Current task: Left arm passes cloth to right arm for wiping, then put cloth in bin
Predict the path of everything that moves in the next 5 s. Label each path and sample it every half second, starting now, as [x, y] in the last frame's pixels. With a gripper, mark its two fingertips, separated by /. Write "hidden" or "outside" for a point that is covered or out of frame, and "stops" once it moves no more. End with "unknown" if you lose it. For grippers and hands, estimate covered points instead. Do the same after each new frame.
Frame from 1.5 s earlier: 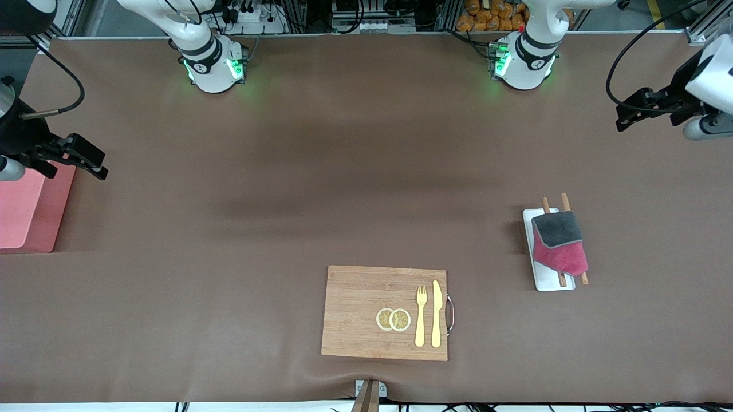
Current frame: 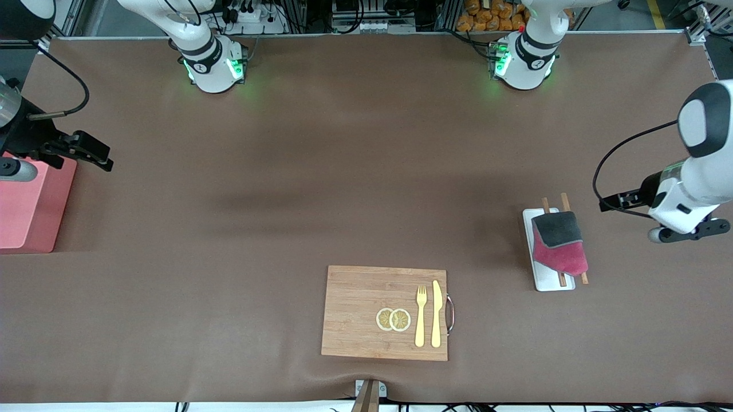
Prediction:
pink and grey cloth: [559, 241] [559, 241] [559, 241] [559, 241] [559, 241] [559, 243] [551, 242] [505, 230] [414, 210] [336, 199] [310, 195]
robot's left gripper: [604, 207]/[642, 200] [587, 228]/[618, 223] [575, 231]/[597, 228] [572, 233]/[589, 230] [569, 233]/[582, 231] [575, 232]/[576, 232] [573, 237]/[574, 237] [527, 219]/[529, 219] [418, 191]/[419, 190] [336, 181]/[337, 180] [305, 176]/[306, 176]
robot's right gripper: [64, 165]/[109, 167] [68, 161]/[113, 163] [72, 163]/[117, 165] [66, 162]/[111, 165] [65, 161]/[109, 167] [65, 160]/[110, 167] [69, 160]/[112, 167] [116, 133]/[148, 153] [200, 112]/[225, 144] [249, 149]/[265, 184] [287, 159]/[301, 194]

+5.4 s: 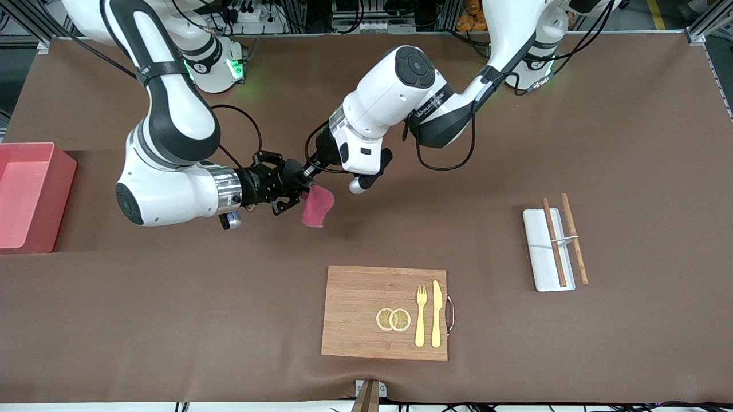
pink and grey cloth: [312, 198] [312, 198] [304, 201] [263, 215] [219, 230] [141, 231] [94, 233] [171, 219] [251, 211] [255, 211] [153, 210]
robot's left gripper: [301, 178]/[302, 177] [301, 180]/[303, 179] [348, 194]/[368, 173] [497, 202]/[532, 184] [574, 196]/[615, 186] [596, 187]/[640, 182] [624, 167]/[672, 162] [634, 153]/[684, 148] [632, 146]/[683, 141] stops
robot's right gripper: [299, 165]/[308, 188] [300, 180]/[300, 182] [291, 186]/[292, 187] [292, 214]/[292, 215] [215, 233]/[216, 234] [119, 233]/[120, 233] [66, 237]/[68, 237] [146, 234]/[148, 234] [242, 216]/[243, 216] [247, 211]/[248, 211] [145, 217]/[146, 218]

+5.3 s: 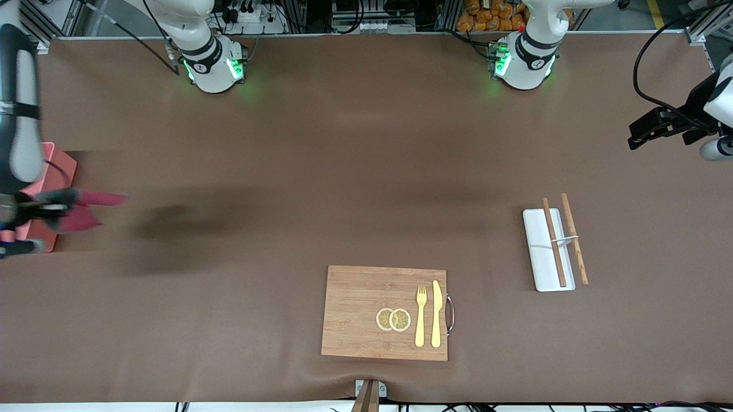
pink and grey cloth: [78, 209] [47, 209] [17, 208] stops
robot's right gripper: [62, 212]/[64, 212] outside outside outside outside/[11, 190] [45, 192]/[86, 191] [85, 171]/[126, 174] [69, 154]/[111, 158] [54, 176]/[96, 181] [59, 181]/[101, 186] [71, 179]/[114, 183]

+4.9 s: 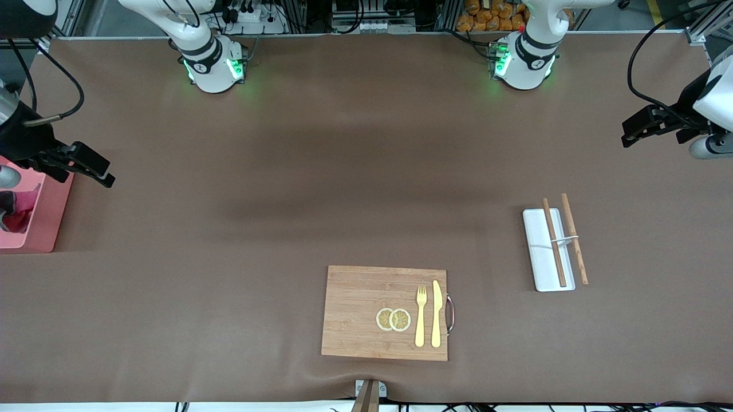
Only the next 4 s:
robot's right gripper: [68, 179]/[111, 183] [76, 178]/[120, 182] [74, 178]/[118, 182] [73, 178]/[117, 182] [71, 175]/[114, 180] [69, 174]/[112, 179] [26, 176]/[72, 178] stops

